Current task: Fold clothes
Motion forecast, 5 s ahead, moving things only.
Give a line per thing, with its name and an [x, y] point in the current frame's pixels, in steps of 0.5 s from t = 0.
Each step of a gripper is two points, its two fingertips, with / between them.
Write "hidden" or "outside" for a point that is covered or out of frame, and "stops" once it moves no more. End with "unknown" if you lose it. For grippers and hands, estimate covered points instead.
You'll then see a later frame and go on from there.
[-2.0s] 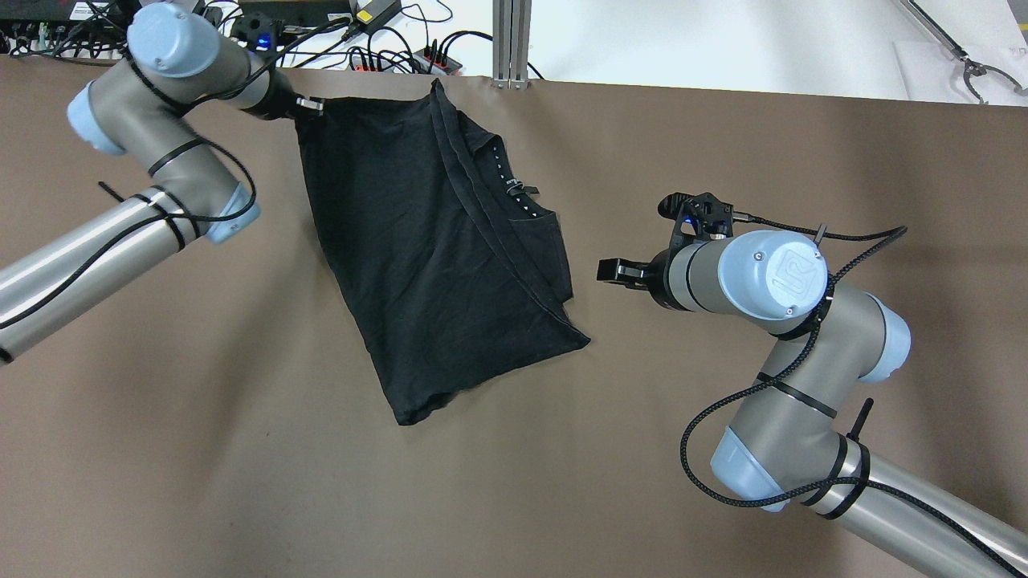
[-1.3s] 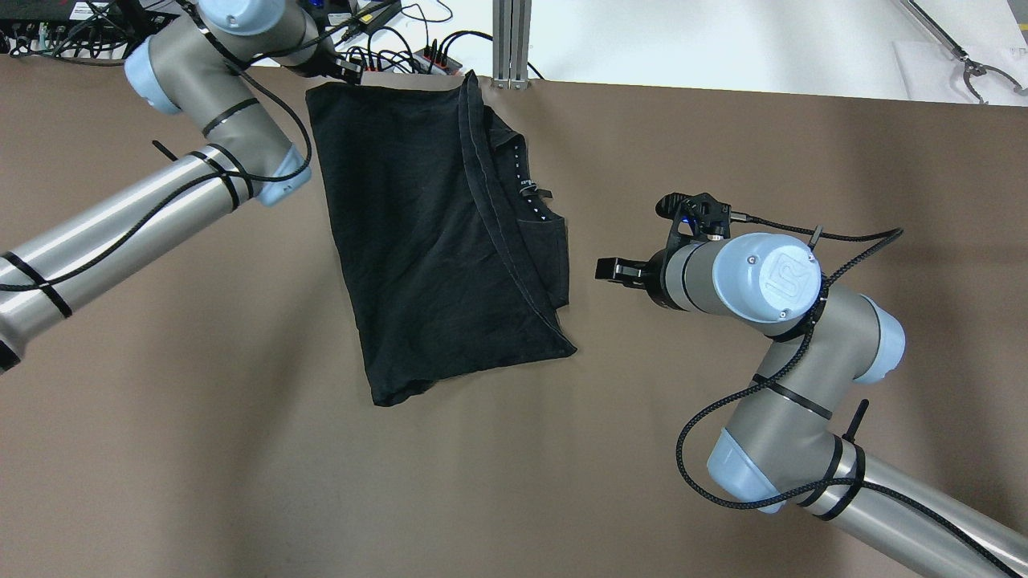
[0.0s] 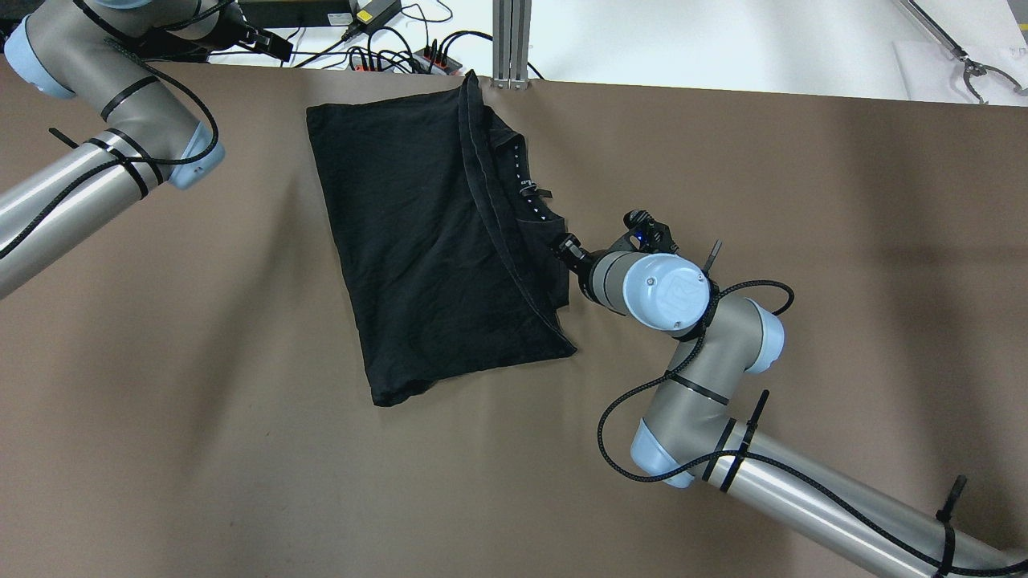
black shirt: [435, 242] [435, 242] [435, 242] [444, 256] [457, 277] [477, 300] [492, 317] [501, 326] stops
robot's left gripper: [236, 36]/[286, 55] [237, 40]/[287, 59] [235, 43]/[285, 61] [236, 45]/[286, 63] [235, 48]/[285, 66] [237, 60]/[286, 77] [248, 69]/[297, 85] [253, 72]/[302, 88] [253, 73]/[302, 89] [255, 75]/[304, 91] [260, 79]/[309, 95]
robot's right gripper: [560, 254]/[592, 288] [550, 272]/[577, 300] [550, 284]/[565, 299] [552, 289]/[554, 291] [558, 352]/[559, 353] [581, 382]/[582, 383] [602, 388]/[603, 389] [608, 390]/[627, 402] [583, 346]/[639, 365] [566, 317]/[624, 326] [549, 296]/[603, 294]

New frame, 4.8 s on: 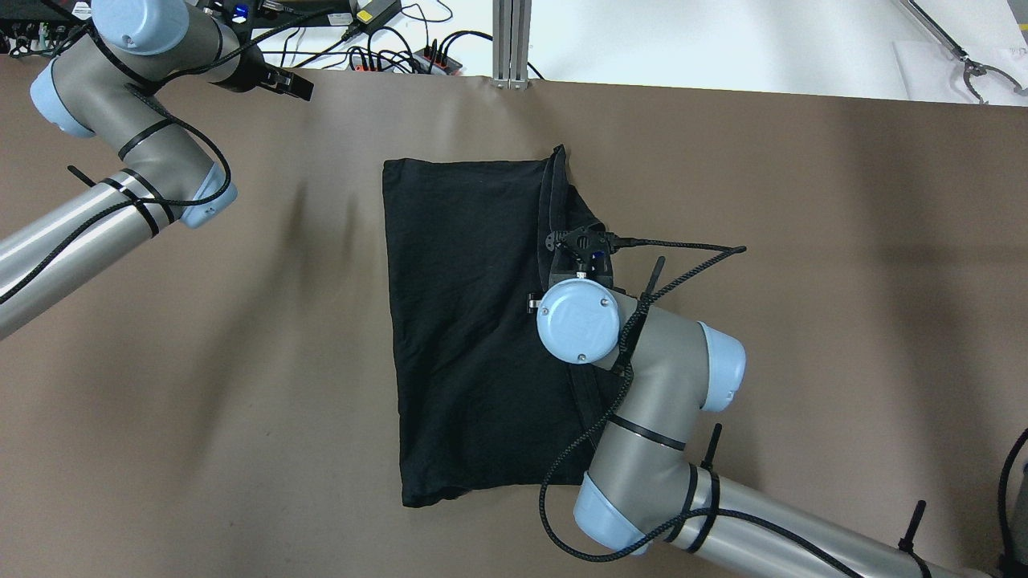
robot's right gripper: [553, 300]/[610, 302] [551, 297]/[604, 294] [572, 284]/[624, 281] [621, 283]/[673, 277] [597, 273]/[651, 268] [565, 249]/[620, 245] [560, 229]/[612, 226] [576, 225]/[626, 221] [600, 202]/[652, 197] [558, 240]/[614, 237] [548, 358]/[604, 347]

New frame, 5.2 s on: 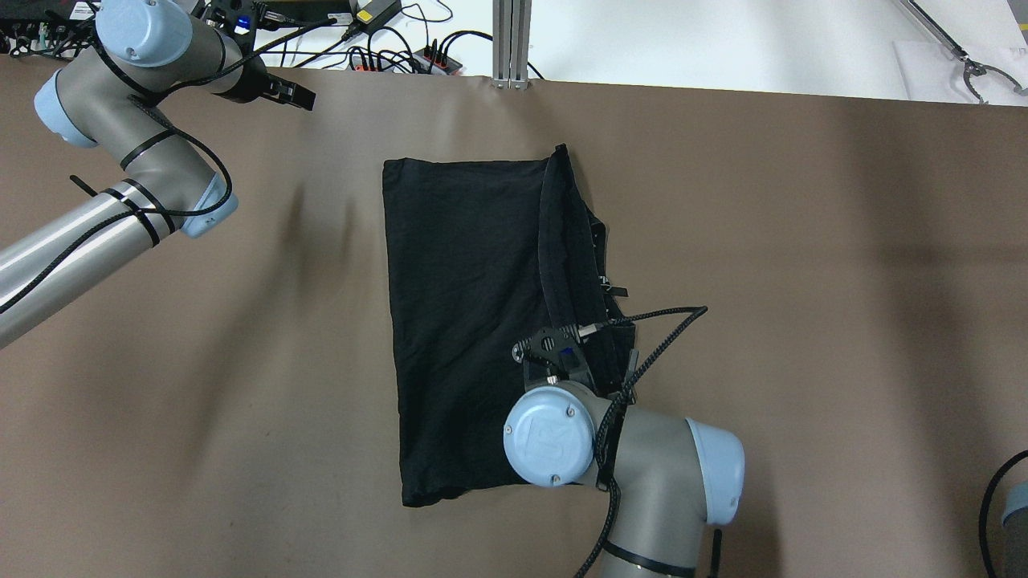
black shirt: [501, 326] [501, 326] [501, 326] [501, 326] [501, 326] [501, 326] [501, 326] [501, 326] [505, 329] [512, 334] [519, 340]
robot's right gripper: [554, 405]/[610, 390] [576, 445]/[619, 428] [592, 446]/[608, 437] [602, 448]/[617, 439] [591, 455]/[610, 444] [596, 460]/[616, 448] [596, 469]/[616, 456] [607, 458]/[607, 458] [613, 448]/[613, 448] [660, 468]/[661, 468] [644, 496]/[677, 493]

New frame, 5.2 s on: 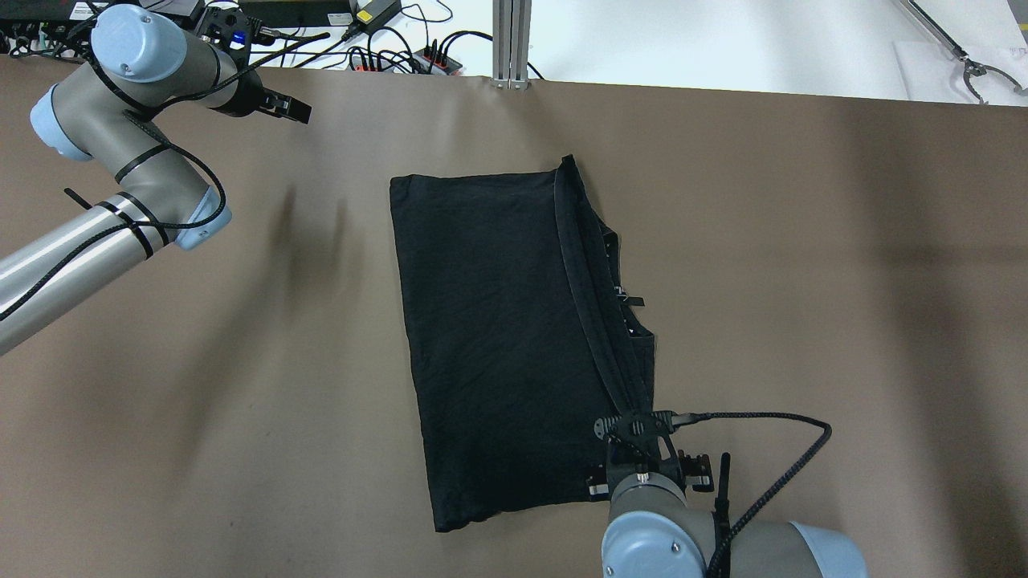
black shirt: [522, 342] [522, 342] [522, 342] [522, 342] [524, 340] [524, 340] [524, 340] [524, 340] [524, 340] [526, 335] [538, 316]
robot's right gripper: [618, 469]/[679, 463] [595, 407]/[654, 396] [606, 422]/[661, 407] [612, 415]/[665, 397] [627, 378]/[680, 359] [655, 368]/[708, 350] [649, 358]/[702, 339] [600, 341]/[655, 323] [594, 365]/[646, 346] [599, 349]/[650, 331] [628, 301]/[678, 284]

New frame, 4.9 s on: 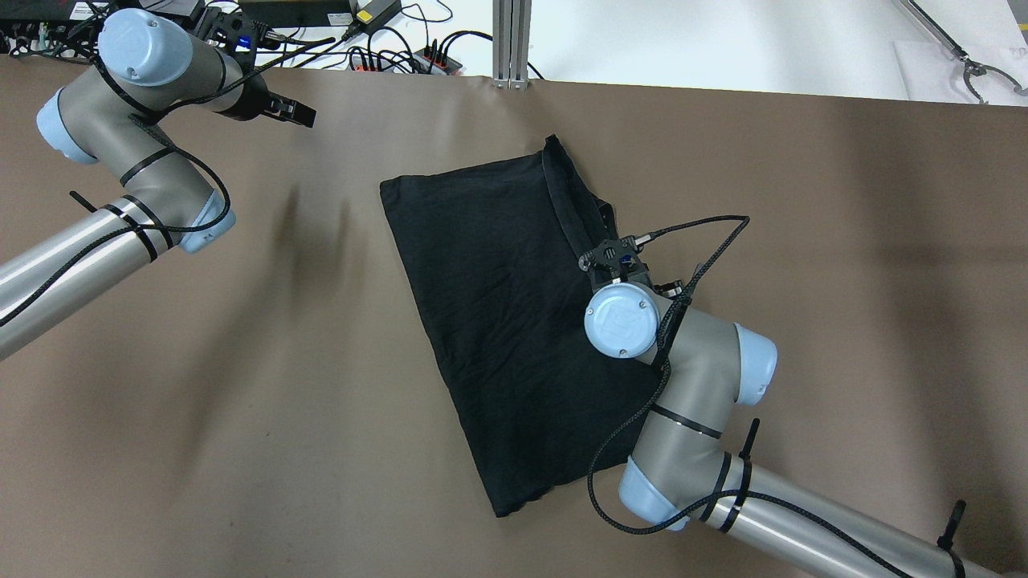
black shirt: [535, 318] [548, 311] [553, 311] [553, 311] [553, 311] [553, 311] [553, 311] [564, 306] [574, 299] [584, 292] [585, 292]
robot's right gripper: [615, 312]/[665, 294] [649, 286]/[698, 267] [674, 283]/[723, 264] [637, 251]/[688, 233] [584, 228]/[634, 210] [573, 238]/[621, 220] [580, 236]/[628, 218] [620, 224]/[667, 207] [657, 212]/[705, 195] [638, 193]/[687, 177] [617, 192]/[666, 176]

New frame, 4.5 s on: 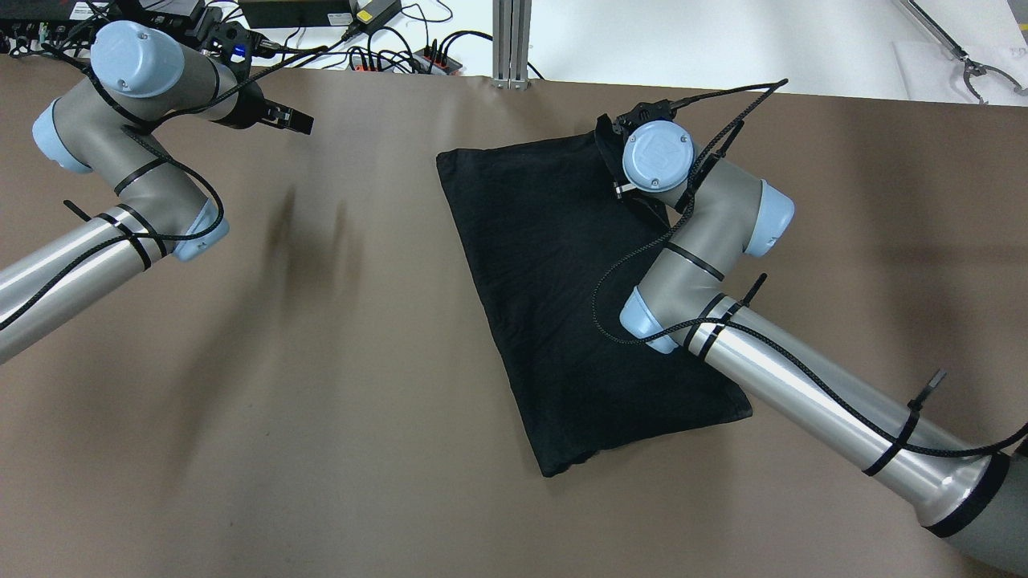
robot's left gripper: [263, 115]/[310, 129] [263, 115]/[310, 129] [262, 115]/[309, 129] [262, 116]/[308, 130] [259, 118]/[305, 132] [264, 125]/[310, 137] [315, 162]/[360, 155] [404, 234]/[449, 214] [436, 260]/[478, 236] [452, 267]/[487, 248] [465, 270]/[492, 255]
robot's right gripper: [637, 192]/[686, 176] [617, 192]/[665, 176] [605, 201]/[653, 187] [621, 194]/[669, 180] [669, 169]/[718, 157] [683, 159]/[734, 149] [650, 155]/[702, 147] [644, 158]/[697, 151] stops

